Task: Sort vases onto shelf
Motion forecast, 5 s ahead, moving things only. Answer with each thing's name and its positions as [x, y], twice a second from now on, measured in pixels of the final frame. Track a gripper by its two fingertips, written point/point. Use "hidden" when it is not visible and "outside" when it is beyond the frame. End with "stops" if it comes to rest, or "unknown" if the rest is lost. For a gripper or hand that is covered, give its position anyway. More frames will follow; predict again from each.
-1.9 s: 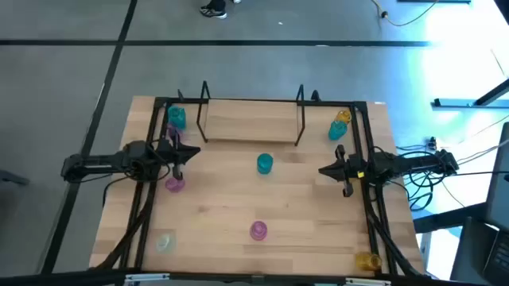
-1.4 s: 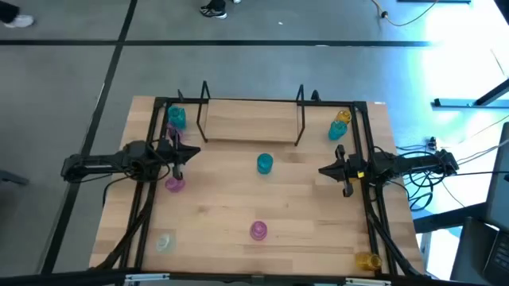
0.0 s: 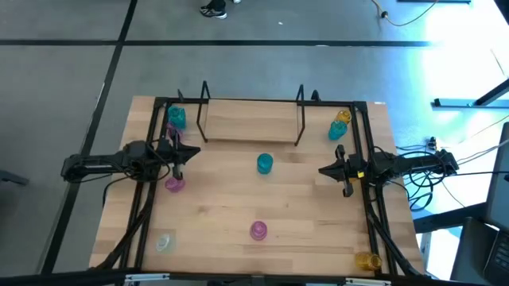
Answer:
robot's left gripper: [200, 149]/[200, 150] [197, 145]/[198, 146] [195, 141]/[195, 142] [214, 140]/[214, 140] [234, 141]/[234, 142] [244, 137]/[245, 142] [259, 145]/[261, 155] [266, 153]/[268, 163] stops
robot's right gripper: [319, 172]/[319, 171] [319, 171]/[319, 171] [321, 159]/[321, 159] [323, 153]/[323, 153] [327, 145]/[327, 145] [348, 130]/[348, 130] [345, 121]/[350, 114] [345, 128]/[349, 118] stops

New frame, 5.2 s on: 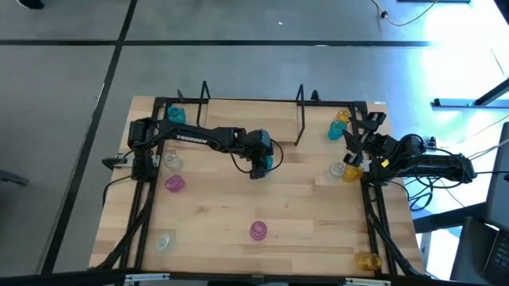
teal cylindrical vase: [265, 164] [265, 164] [262, 160] [258, 155] hidden hidden hidden hidden hidden [220, 101] [220, 101]
robot's left gripper: [267, 154]/[268, 164] [267, 158]/[268, 164] [268, 157]/[268, 163] [260, 146]/[260, 152] [245, 122]/[247, 129] [231, 100]/[234, 106] [226, 96]/[230, 101] [221, 92]/[225, 97] stops

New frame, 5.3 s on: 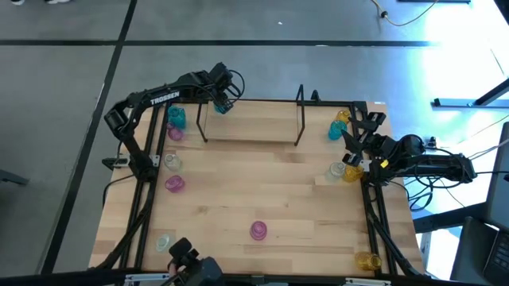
robot's left gripper: [217, 90]/[222, 96] [218, 91]/[222, 97] [219, 92]/[223, 97] [217, 88]/[222, 94] [219, 87]/[223, 94] [192, 90]/[198, 96] [171, 97]/[178, 102] [169, 107]/[176, 111] [173, 109]/[179, 114] stops

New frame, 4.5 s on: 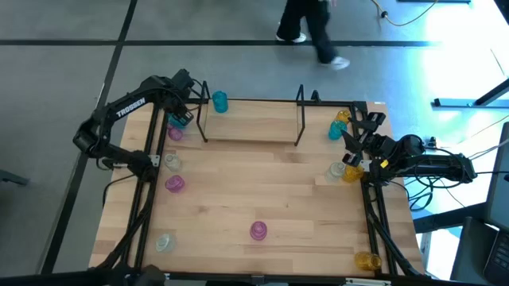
teal square vase: [177, 118] [177, 118] [177, 118] [177, 118] [177, 118] [176, 117] [175, 107] [183, 96] [197, 86] [215, 102] [224, 113]
robot's left gripper: [173, 109]/[178, 114] [174, 109]/[179, 114] [175, 109]/[180, 114] [176, 113]/[181, 118] [177, 114]/[179, 116] [177, 114]/[178, 115] [175, 104]/[176, 105] [174, 84]/[176, 86] [190, 82]/[191, 83] [221, 100]/[222, 102] [223, 111]/[224, 113]

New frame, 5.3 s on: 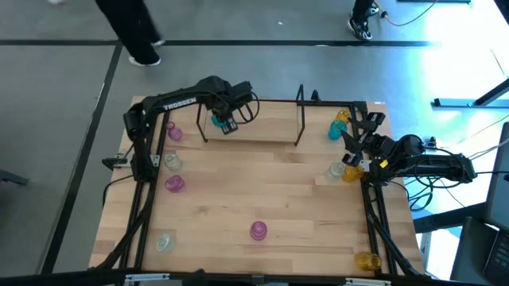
robot's left gripper: [222, 113]/[223, 115] [218, 109]/[219, 111] [218, 109]/[219, 110] [218, 110]/[219, 112] [217, 108]/[220, 113] [222, 98]/[225, 104] [254, 107]/[255, 114] [263, 124]/[264, 130] [250, 138]/[250, 145] [242, 155]/[241, 162] [242, 153]/[242, 160]
robot's right gripper: [342, 129]/[348, 119] [342, 129]/[348, 119] [342, 129]/[348, 119] [342, 129]/[348, 119] [342, 129]/[348, 119] [342, 129]/[348, 119] [341, 125]/[347, 115] [326, 115]/[334, 107] [334, 100]/[345, 95] [325, 114]/[332, 108] [334, 120]/[341, 116]

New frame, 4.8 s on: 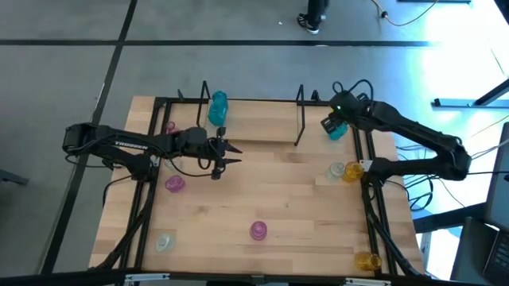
teal rounded vase: [337, 130] [337, 130] [337, 130] [337, 131] [333, 134] [325, 142] [312, 151] [296, 159] [281, 168] stops
robot's right gripper: [332, 113]/[340, 108] [334, 125]/[342, 120] [333, 130]/[341, 125] [334, 130]/[338, 127] [336, 129]/[336, 129] [329, 133]/[329, 133] [320, 151]/[320, 151] [300, 160]/[300, 160] [284, 163]/[284, 163] [278, 166]/[278, 164] [278, 169]/[277, 161]

